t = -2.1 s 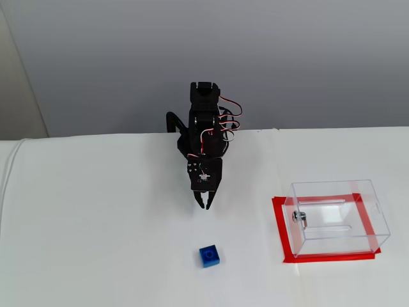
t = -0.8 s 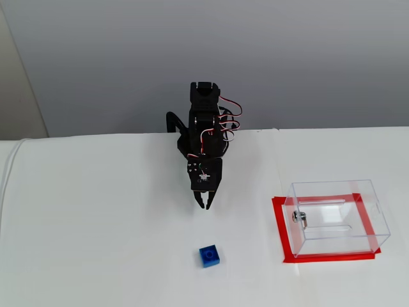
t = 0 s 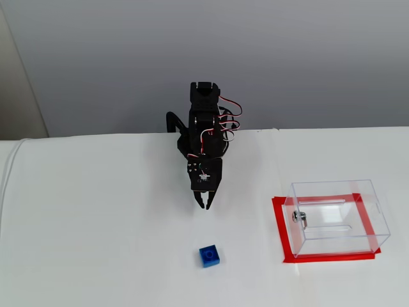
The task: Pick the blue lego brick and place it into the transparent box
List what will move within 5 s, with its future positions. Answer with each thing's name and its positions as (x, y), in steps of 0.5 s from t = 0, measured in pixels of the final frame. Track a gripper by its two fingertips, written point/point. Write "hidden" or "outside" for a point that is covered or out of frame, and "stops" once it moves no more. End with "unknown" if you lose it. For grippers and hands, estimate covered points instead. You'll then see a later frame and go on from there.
black robot gripper: (203, 208)/(208, 209) (203, 208)/(208, 209) (203, 208)/(208, 209) (203, 208)/(208, 209) (203, 208)/(208, 209) (203, 208)/(208, 209) (211, 207)/(216, 208) (210, 205)/(214, 205) (208, 207)/(212, 207) (205, 219)/(215, 220) (192, 236)/(218, 236)

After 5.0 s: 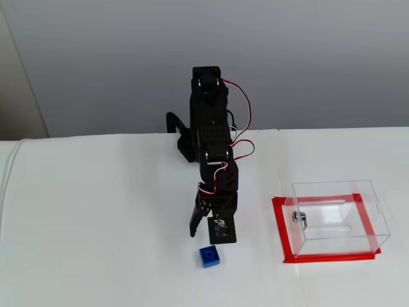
blue lego brick: (210, 256) (210, 256) (210, 256) (210, 256) (209, 256) (208, 257) (211, 257) (221, 254) (245, 235) (269, 208) (320, 186)
black robot gripper: (192, 236)/(218, 236) (199, 251)/(226, 249) (197, 253)/(224, 252) (190, 253)/(225, 252) (187, 257)/(220, 257) (187, 259)/(217, 259) (200, 260)/(219, 260) (209, 257)/(229, 255) (232, 240)/(254, 233) (257, 215)/(277, 204) (312, 195)/(324, 182)

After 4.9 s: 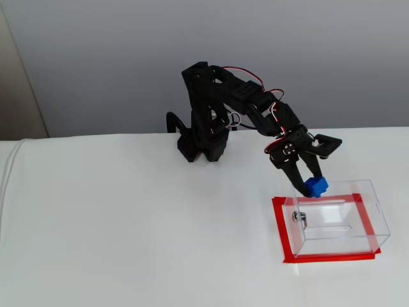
blue lego brick: (316, 187) (335, 184) (336, 184) (332, 214) (308, 229) stops
black robot gripper: (307, 196)/(321, 183) (328, 194)/(338, 179) (328, 194)/(338, 179) (313, 205)/(337, 183) (316, 204)/(337, 183) (282, 200)/(296, 187) (248, 196)/(256, 192) (216, 201)/(221, 202) (210, 209)/(215, 211) (206, 208)/(210, 210) (203, 208)/(207, 209)

